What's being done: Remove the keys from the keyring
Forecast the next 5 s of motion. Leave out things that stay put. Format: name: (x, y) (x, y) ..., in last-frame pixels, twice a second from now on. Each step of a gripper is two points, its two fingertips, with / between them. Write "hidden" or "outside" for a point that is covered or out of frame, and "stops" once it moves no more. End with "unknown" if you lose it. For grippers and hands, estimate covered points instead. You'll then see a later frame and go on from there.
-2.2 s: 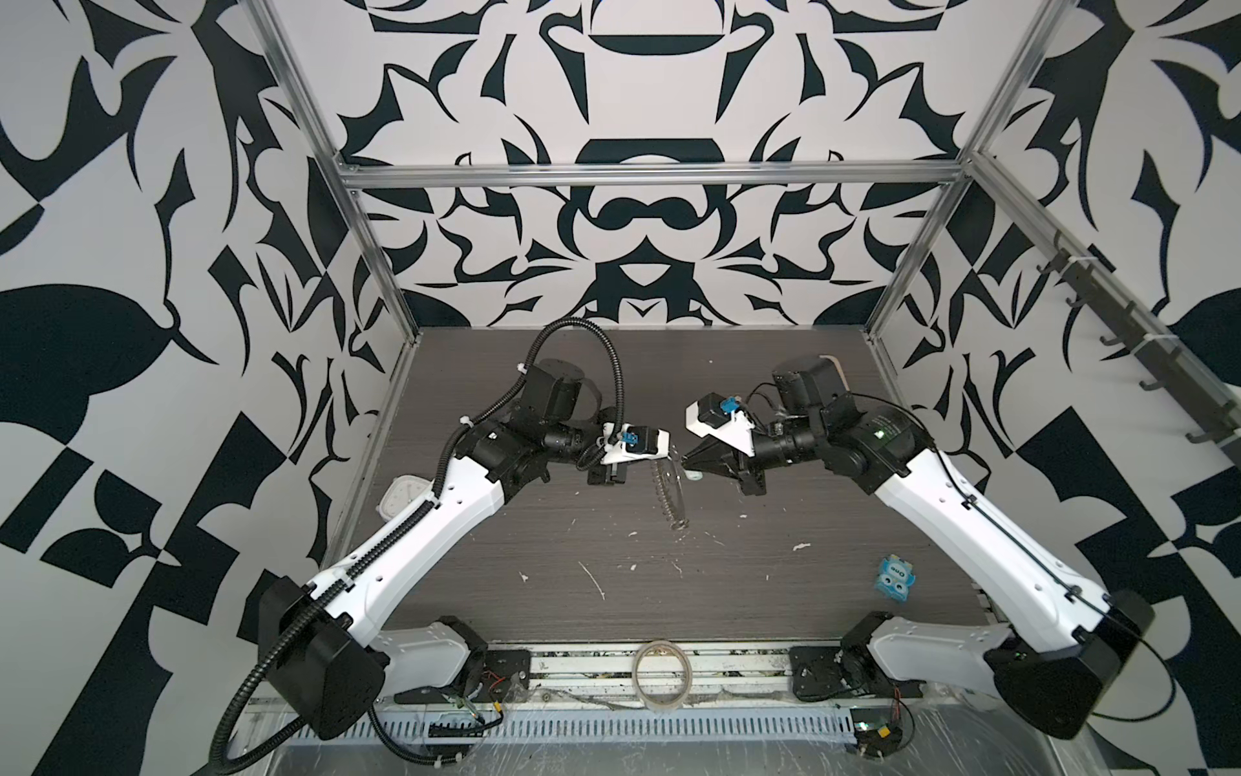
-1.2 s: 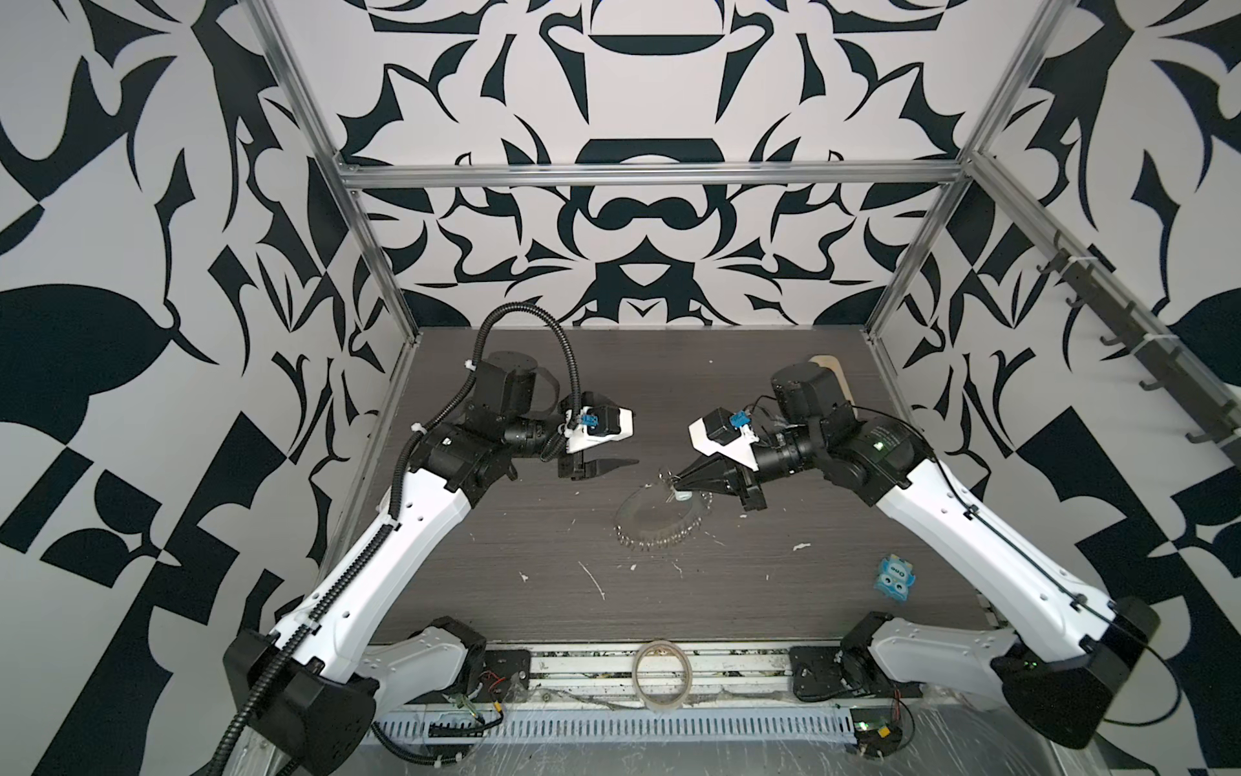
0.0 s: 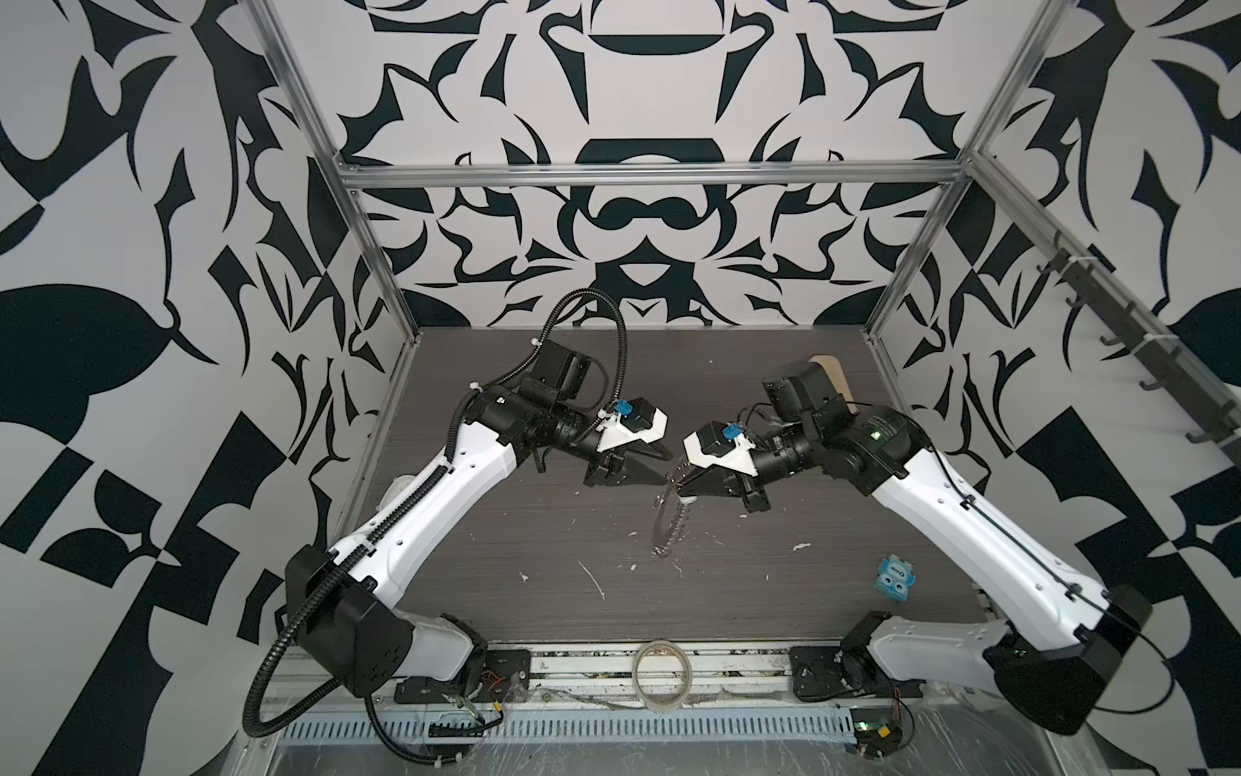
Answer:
robot's left gripper: (671, 459)/(666, 482) (672, 464)/(669, 479) (663, 456)/(656, 491) (667, 453)/(659, 488) (669, 470)/(663, 493) (673, 477)/(668, 494) (669, 489)/(669, 489) (667, 486)/(667, 487) stops
robot's right gripper: (679, 492)/(678, 490) (679, 493)/(678, 491) (679, 495)/(679, 492) (678, 497)/(677, 494) (678, 500)/(677, 497) (678, 500)/(677, 497) (679, 499)/(679, 496) (676, 494)/(675, 492) (668, 484)/(667, 482) (668, 487)/(664, 458) (694, 480)/(691, 444)

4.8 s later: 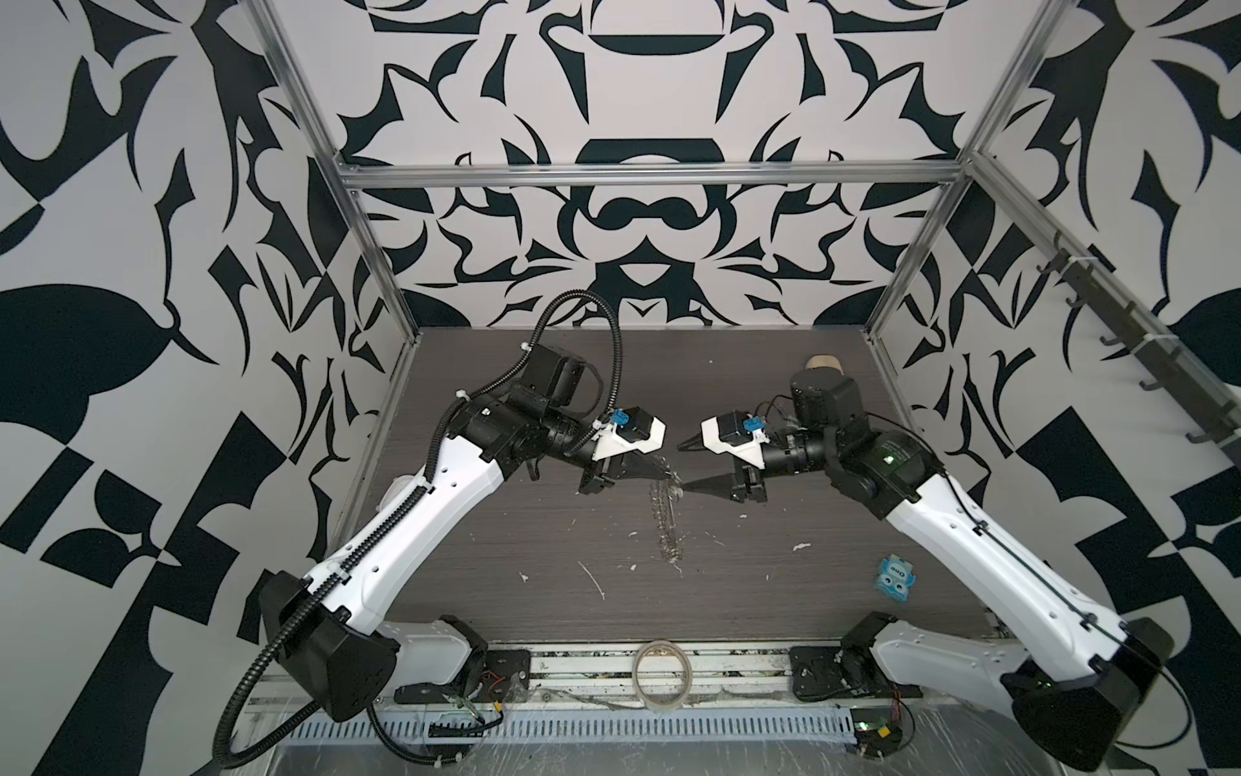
metal disc with small keyrings: (665, 510) (662, 517) (659, 519) (659, 516) (661, 518) (667, 520) (663, 518) (662, 516) (663, 510) (658, 497) (655, 466)
key with pale blue tag: (677, 489) (679, 493) (679, 497) (679, 499) (677, 499) (677, 499) (677, 495) (679, 490) (677, 478) (669, 460) (664, 427)
robot's left gripper: (667, 475)/(667, 476) (666, 480)/(666, 481) (665, 484)/(665, 485) (667, 483)/(666, 484) (666, 484)/(666, 484) (667, 484)/(666, 484) (667, 483)/(666, 484) (668, 481)/(668, 482) (666, 473)/(666, 474) (665, 469)/(665, 469) (660, 430)/(660, 431)
robot's right gripper: (682, 486)/(679, 449) (693, 510)/(683, 479) (694, 487)/(686, 471) (688, 494)/(679, 479) (678, 489)/(673, 481) (678, 484)/(675, 479) (680, 483)/(679, 482) (683, 479)/(682, 478) (677, 469)/(676, 468) (671, 462)/(671, 461) (664, 424)/(664, 423)

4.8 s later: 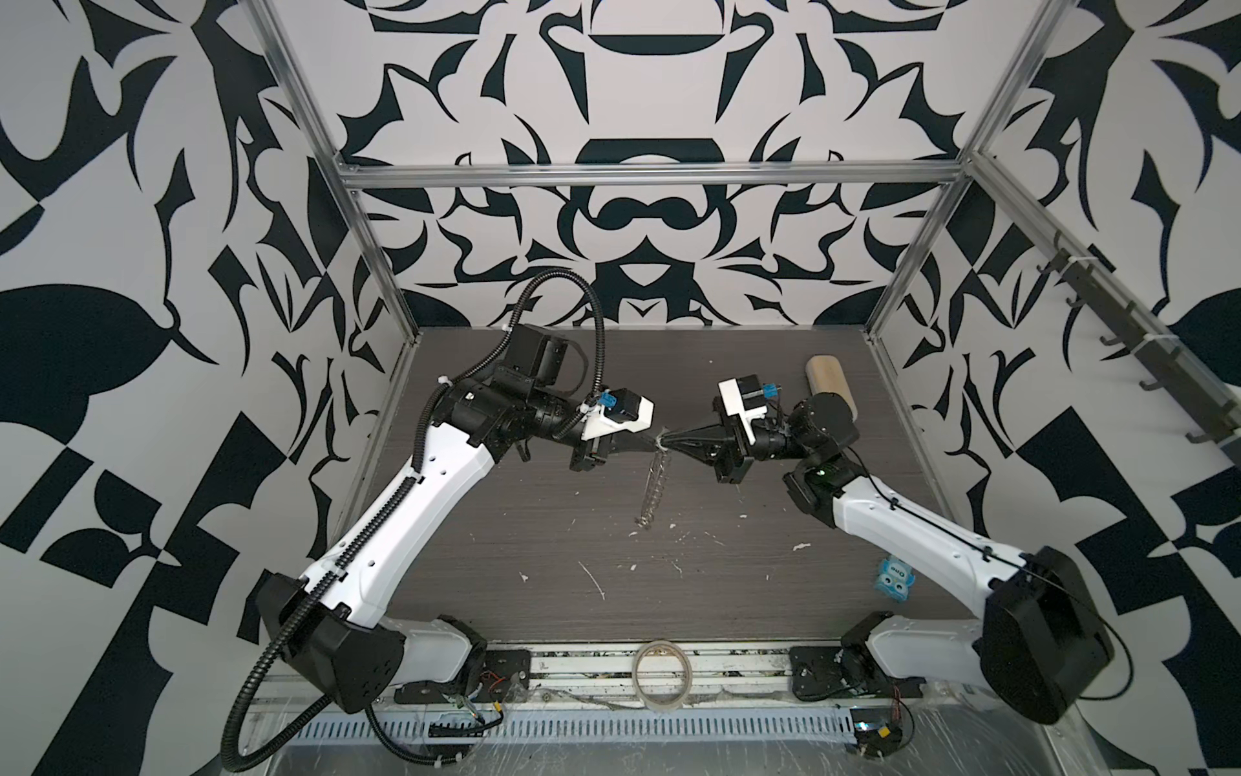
metal disc with small keyrings: (652, 481) (661, 436) (668, 398) (658, 367) (655, 380) (657, 398) (665, 425) (634, 448) (642, 495) (634, 508) (621, 509)
key with pale blue tag: (661, 444) (671, 392) (676, 351) (663, 319) (659, 330) (657, 343) (663, 371) (648, 400) (669, 458) (667, 490) (661, 563)
robot's left gripper: (658, 448)/(658, 449) (668, 394)/(668, 394) (676, 354)/(676, 355) (665, 331)/(666, 332) (661, 344)/(661, 345) (660, 367)/(660, 367) (668, 383)/(669, 383) (646, 409)/(646, 410) (642, 462)/(642, 462) (638, 471)/(638, 471) (625, 482)/(625, 483)
robot's right gripper: (662, 441)/(662, 440) (674, 392)/(674, 392) (677, 356)/(678, 355) (663, 326)/(664, 326) (660, 335)/(660, 334) (642, 352)/(654, 340) (661, 377)/(679, 349) (717, 410)/(731, 371) (698, 473)/(702, 434) (687, 461)/(690, 423) (702, 446)/(727, 418)

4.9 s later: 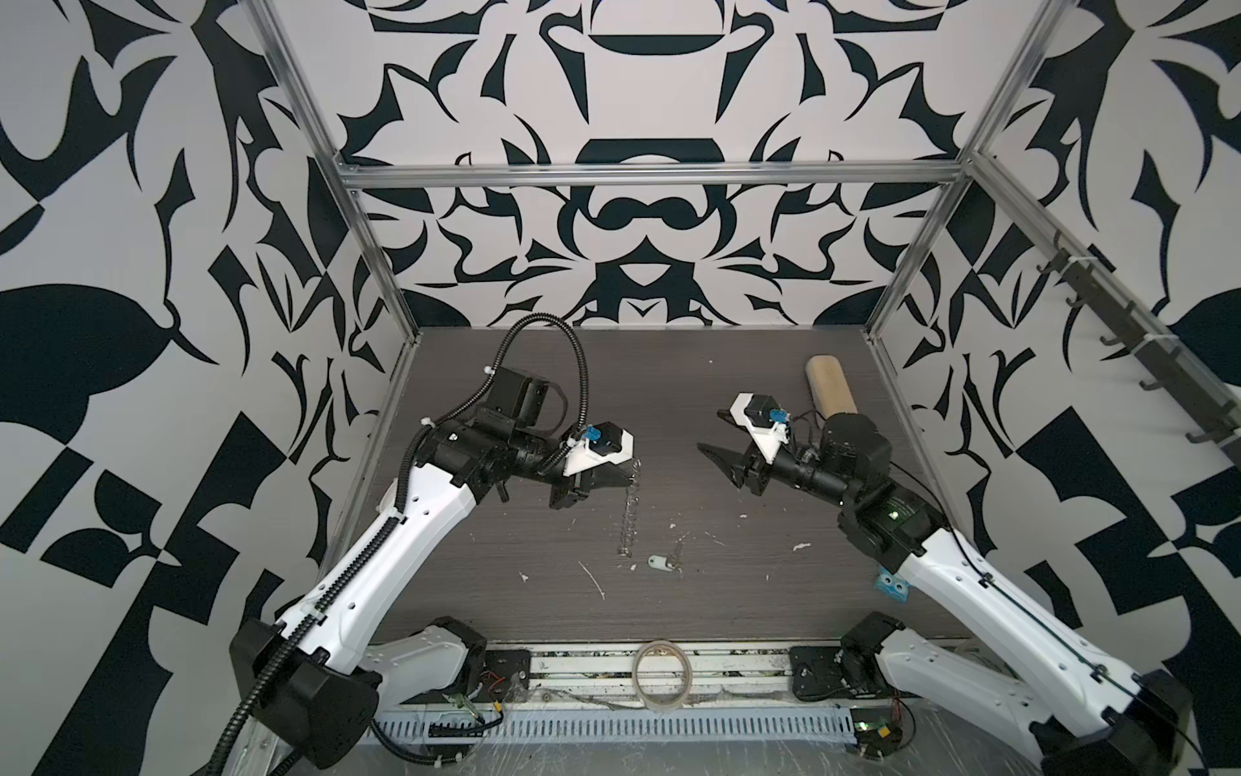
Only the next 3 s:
metal disc with small keyrings: (628, 512) (593, 499) stops
robot's left gripper: (630, 480)/(630, 481) (588, 466)/(589, 467) (584, 491)/(585, 491) (599, 462)/(602, 463) (550, 406)/(596, 422) (455, 427)/(507, 424) (452, 429)/(504, 427)
robot's right gripper: (699, 443)/(719, 413) (710, 450)/(752, 429) (718, 453)/(763, 435) (723, 459)/(770, 442) (745, 441)/(797, 431) (794, 460)/(847, 464) (784, 451)/(835, 452)

